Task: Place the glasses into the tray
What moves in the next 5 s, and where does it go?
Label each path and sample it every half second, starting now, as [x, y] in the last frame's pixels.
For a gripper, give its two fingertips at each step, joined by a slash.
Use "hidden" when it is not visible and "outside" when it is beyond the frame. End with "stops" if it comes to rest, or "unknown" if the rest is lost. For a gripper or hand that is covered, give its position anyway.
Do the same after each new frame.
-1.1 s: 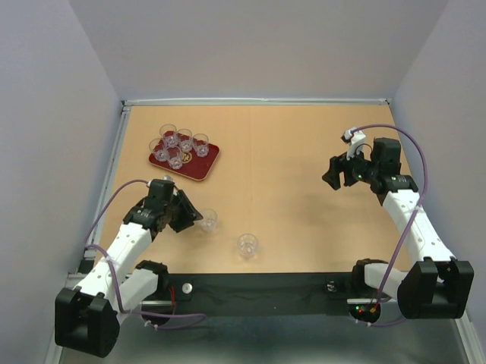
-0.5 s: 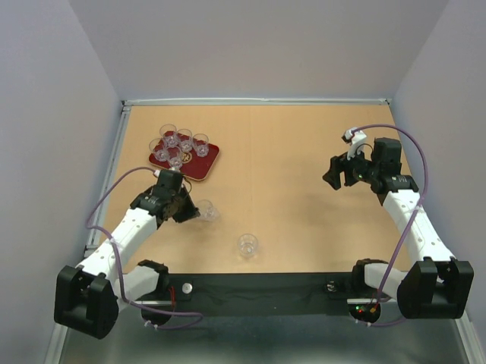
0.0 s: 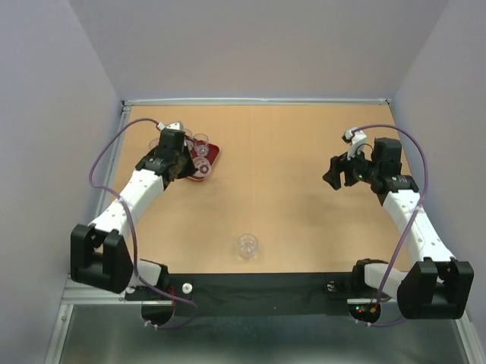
clear glass tumbler: [200, 168] [197, 159] [190, 161] stops
clear glass tumbler: [248, 245] [248, 245] [248, 245] [248, 245] [248, 245] [248, 245] [248, 245] [248, 245] [249, 243] [235, 201] [220, 162]
robot's left gripper: [193, 168]/[193, 168] [188, 159]/[189, 159] [181, 162]/[181, 162] [175, 162]/[184, 161] [164, 143]/[180, 140] [151, 162]/[177, 159] [143, 158]/[170, 154] [142, 158]/[169, 154] [142, 158]/[169, 154] [136, 159]/[163, 153] [132, 160]/[159, 153]
robot's right gripper: [323, 176]/[338, 167] [323, 176]/[339, 167] [323, 176]/[339, 167] [323, 176]/[339, 167] [322, 177]/[337, 167] [298, 203]/[305, 184] [262, 232]/[259, 210] [249, 239]/[248, 220] [246, 235]/[246, 234] [233, 193]/[233, 193] [227, 156]/[227, 156]

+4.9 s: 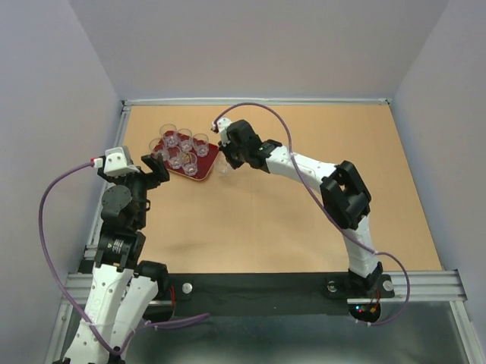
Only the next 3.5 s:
clear glass tumbler: [222, 165] [207, 148] [206, 152] [205, 156] stops
robot's right gripper: [227, 160]/[227, 160] [214, 142]/[214, 142] [214, 146]/[214, 146] [213, 152]/[216, 150] [210, 151]/[221, 145] [243, 140]/[262, 120] [353, 143]/[383, 143] [385, 150]/[414, 164]

